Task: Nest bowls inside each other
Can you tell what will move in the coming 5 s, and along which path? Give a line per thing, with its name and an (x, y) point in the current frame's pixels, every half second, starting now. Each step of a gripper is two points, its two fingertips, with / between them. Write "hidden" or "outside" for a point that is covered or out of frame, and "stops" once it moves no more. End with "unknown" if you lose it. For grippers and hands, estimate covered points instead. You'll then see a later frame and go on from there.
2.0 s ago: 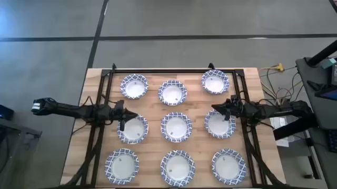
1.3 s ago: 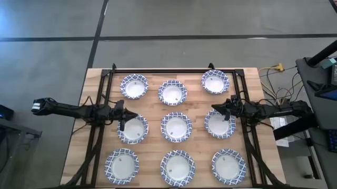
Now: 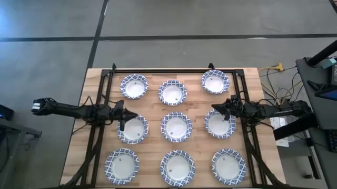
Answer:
robot's left gripper: (138, 116)/(138, 116) (138, 116)/(138, 116) (138, 116)/(138, 116) (139, 114)/(139, 114) (129, 90)/(129, 90) (126, 85)/(126, 85) (138, 86)/(138, 86) (149, 96)/(149, 96) (149, 101)/(149, 101) stops
robot's right gripper: (211, 105)/(211, 105) (216, 97)/(216, 97) (217, 95)/(217, 95) (213, 100)/(213, 100) (217, 92)/(217, 92) (219, 84)/(219, 84) (214, 87)/(214, 87) (205, 87)/(207, 85) (205, 90)/(208, 86) (205, 92)/(208, 89) (206, 93)/(207, 92)

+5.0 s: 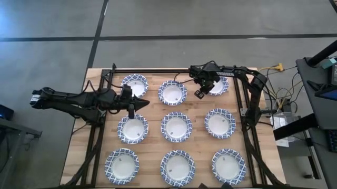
blue patterned paper bowl: (215, 83) (211, 86) (193, 91) (174, 124) (170, 121) (172, 123) (174, 125) (175, 127) stops
robot's left gripper: (149, 102)/(149, 102) (149, 102)/(149, 102) (150, 102)/(150, 102) (144, 102)/(144, 102) (135, 101)/(135, 101) (133, 102)/(133, 102) (133, 103)/(133, 103) (134, 103)/(134, 103) (134, 103)/(134, 103) (137, 105)/(137, 105) (140, 107)/(140, 107)
robot's right gripper: (206, 93)/(207, 92) (207, 92)/(207, 92) (194, 105)/(194, 105) (184, 133)/(184, 133) (181, 128)/(181, 128) (184, 133)/(184, 133) (187, 138)/(187, 138) (186, 139)/(184, 135) (194, 129)/(195, 126) (209, 134)/(212, 132) (210, 136)/(213, 133)

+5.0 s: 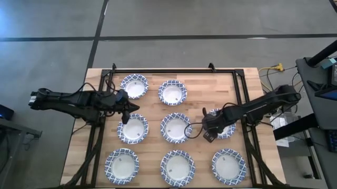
blue patterned paper bowl: (220, 123) (221, 124) (218, 124) (193, 119) (174, 120) (174, 126) (176, 126) stops
robot's left gripper: (140, 107)/(140, 107) (139, 107)/(139, 107) (139, 106)/(139, 106) (140, 106)/(140, 106) (140, 105)/(140, 105) (139, 105)/(139, 105) (138, 105)/(138, 105) (138, 105)/(138, 105) (139, 106)/(139, 106) (139, 105)/(139, 105) (125, 115)/(125, 115)
robot's right gripper: (210, 136)/(213, 133) (212, 136)/(213, 135) (211, 135)/(211, 135) (192, 123)/(192, 123) (182, 136)/(182, 136) (183, 136)/(183, 136) (185, 138)/(184, 135) (185, 136)/(183, 132) (185, 136)/(184, 134) (186, 134)/(186, 133) (189, 130)/(189, 128)

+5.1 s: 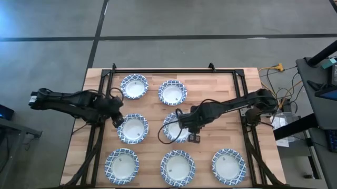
blue patterned paper bowl: (133, 129) (133, 129) (133, 130) (148, 142) (150, 141) (161, 131) (172, 121) (184, 111) (182, 117) (180, 123) (179, 125)
robot's left gripper: (122, 116)/(123, 116) (122, 122)/(127, 127) (126, 124)/(131, 128) (140, 133)/(141, 133) (141, 132)/(141, 132) (131, 118)/(131, 118) (149, 96)/(149, 96) (172, 107)/(172, 107) (172, 118)/(172, 118) (168, 117)/(168, 117) (166, 121)/(166, 121)
robot's right gripper: (191, 129)/(191, 128) (199, 127)/(199, 125) (207, 124)/(208, 123) (208, 124)/(209, 123) (208, 122)/(208, 121) (204, 116)/(205, 115) (203, 115)/(204, 114) (204, 113)/(205, 112) (211, 116)/(212, 115) (218, 116)/(218, 115) (218, 115)/(219, 114)

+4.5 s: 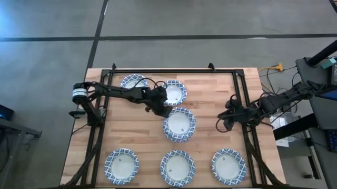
blue patterned paper bowl: (134, 86) (134, 86) (134, 86) (134, 86) (134, 86) (134, 86) (135, 86) (136, 85) (138, 84) (155, 100) (172, 116)
robot's left gripper: (168, 117)/(168, 117) (166, 121)/(166, 121) (165, 121)/(168, 122) (164, 119)/(169, 121) (142, 98)/(148, 102) (134, 92)/(136, 100) (132, 93)/(133, 101) (131, 95)/(131, 95) (136, 95)/(136, 96) (150, 115)/(150, 115) (163, 125)/(163, 125)
robot's right gripper: (218, 116)/(218, 115) (218, 115)/(219, 114) (218, 115)/(218, 114) (216, 116)/(216, 115) (214, 116)/(215, 115) (210, 112)/(210, 111) (201, 115)/(202, 115) (199, 116)/(200, 115) (199, 116)/(200, 115) (200, 115)/(200, 114) (205, 116)/(205, 115)

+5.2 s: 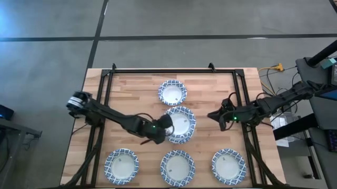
robot's left gripper: (167, 123)/(167, 123) (168, 124)/(168, 124) (169, 127)/(167, 128) (169, 124)/(164, 127) (175, 130)/(173, 136) (184, 140)/(184, 140) (187, 140)/(187, 140) (185, 139)/(185, 139) (185, 141)/(185, 141) (188, 138)/(188, 138) (170, 136)/(170, 136)
robot's right gripper: (208, 115)/(208, 115) (212, 114)/(212, 113) (212, 115)/(213, 114) (212, 115)/(213, 114) (212, 115)/(213, 114) (212, 116)/(212, 115) (212, 117)/(212, 116) (212, 117)/(212, 116) (212, 117)/(212, 116) (212, 118)/(212, 117) (216, 134)/(216, 133)

